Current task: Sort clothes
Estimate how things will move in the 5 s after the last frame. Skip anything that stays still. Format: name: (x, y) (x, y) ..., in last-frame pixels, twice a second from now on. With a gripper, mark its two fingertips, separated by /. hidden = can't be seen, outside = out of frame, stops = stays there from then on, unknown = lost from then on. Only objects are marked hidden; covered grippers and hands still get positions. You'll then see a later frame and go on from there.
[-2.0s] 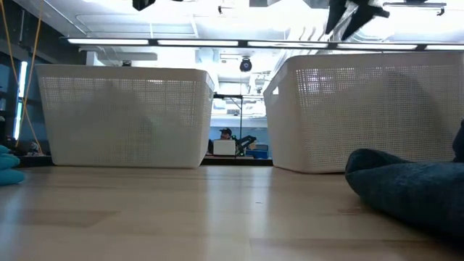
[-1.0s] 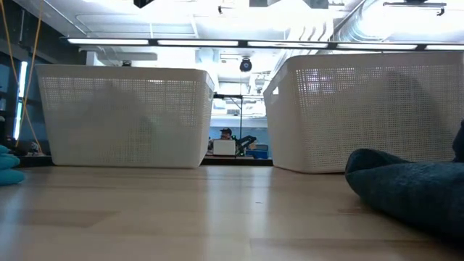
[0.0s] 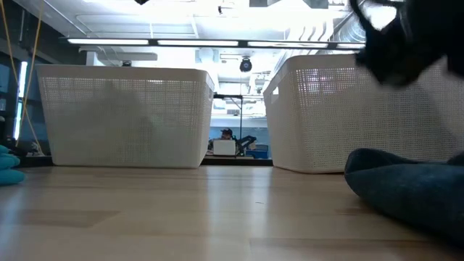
dark blue garment: (412, 191) (408, 173) (377, 106) (293, 43) (360, 51) hidden hidden hidden hidden hidden hidden
turquoise garment: (9, 167) (9, 167) (9, 167) (9, 167) (9, 167) (9, 167) (9, 167) (9, 167) (9, 167) (9, 167) (15, 152)
robot's left gripper: outside outside outside outside outside outside outside outside outside (42, 25)/(33, 0) outside
robot's right gripper: outside outside (384, 13)/(385, 13) outside (361, 19)/(361, 19) (375, 113)/(377, 113) (345, 79)/(361, 81) (323, 17)/(338, 26) outside outside/(261, 14) outside/(252, 11)

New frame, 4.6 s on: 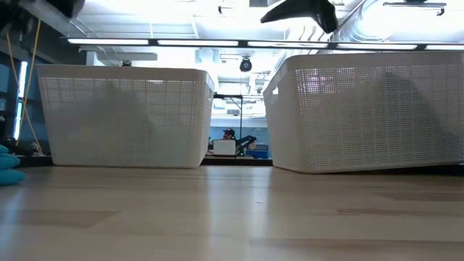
turquoise garment: (9, 167) (17, 147) (24, 126) (76, 30) (147, 50) hidden hidden hidden hidden hidden hidden
black garment: hidden hidden (8, 159) (8, 159) (8, 159) (8, 159) (8, 159) (8, 159) (10, 159) (14, 157) (115, 83)
robot's left gripper: outside outside (3, 170)/(0, 169) outside outside (157, 110)/(158, 110) (161, 105)/(167, 106) (121, 27)/(128, 17) outside outside (105, 77)/(105, 77)
robot's right gripper: outside/(258, 13) outside/(252, 9) outside outside outside outside outside outside outside outside outside

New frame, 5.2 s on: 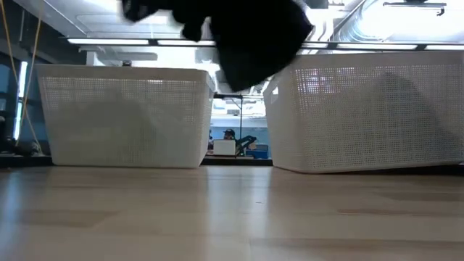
black garment: (255, 36) (188, 52) (189, 39) (253, 26) hidden hidden hidden hidden hidden hidden hidden
white perforated basket: (126, 116) (126, 116) (126, 116) (126, 116) (126, 116) (130, 117) (136, 119) (135, 118) (116, 111) (108, 107) (108, 107)
robot's left gripper: outside outside outside outside (139, 41)/(144, 37) (143, 80)/(146, 77) (145, 67)/(144, 62) (155, 78)/(156, 78) (136, 86)/(135, 85) (125, 73)/(125, 73) (143, 44)/(144, 35)
robot's right gripper: outside outside outside outside (341, 42)/(343, 43) (349, 53)/(362, 60) outside/(336, 11) outside/(315, 13) outside outside (371, 17)/(364, 31)

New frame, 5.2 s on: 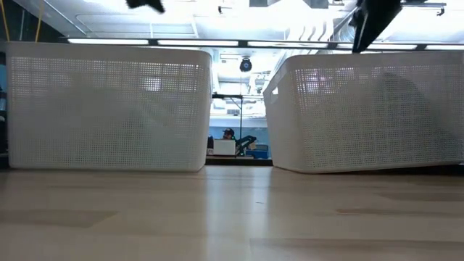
white perforated basket: (368, 112) (360, 108) (363, 112) (362, 115) stops
robot's left gripper: (160, 15)/(161, 1) outside outside (157, 14)/(156, 3) (165, 54)/(164, 49) (135, 27)/(134, 23) outside outside outside outside outside
robot's right gripper: (360, 51)/(355, 57) (324, 64)/(324, 65) (344, 91)/(343, 91) (333, 77)/(333, 79) outside outside outside outside outside outside outside

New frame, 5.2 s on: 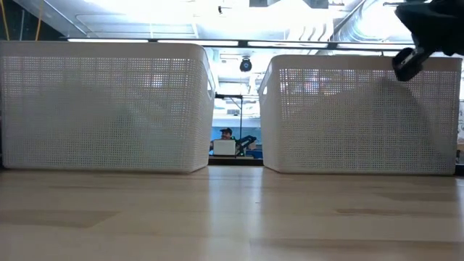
robot's left gripper: outside outside outside outside outside outside outside (113, 9)/outside (114, 26)/(107, 18) outside (101, 17)/(90, 7)
robot's right gripper: (398, 7)/(398, 7) (387, 49)/(387, 49) (375, 57)/(375, 57) stops

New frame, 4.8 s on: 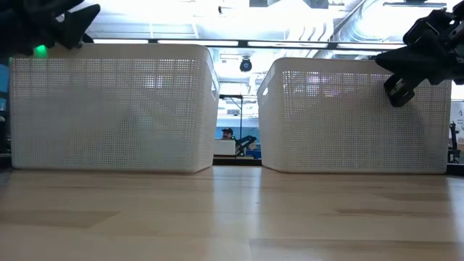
white perforated basket: (113, 108) (113, 108) (113, 108) (118, 109) (124, 111) stops
robot's left gripper: (101, 13)/(90, 3) outside outside outside outside (103, 28)/(92, 21) (110, 53)/(101, 48) (114, 56)/(107, 51) stops

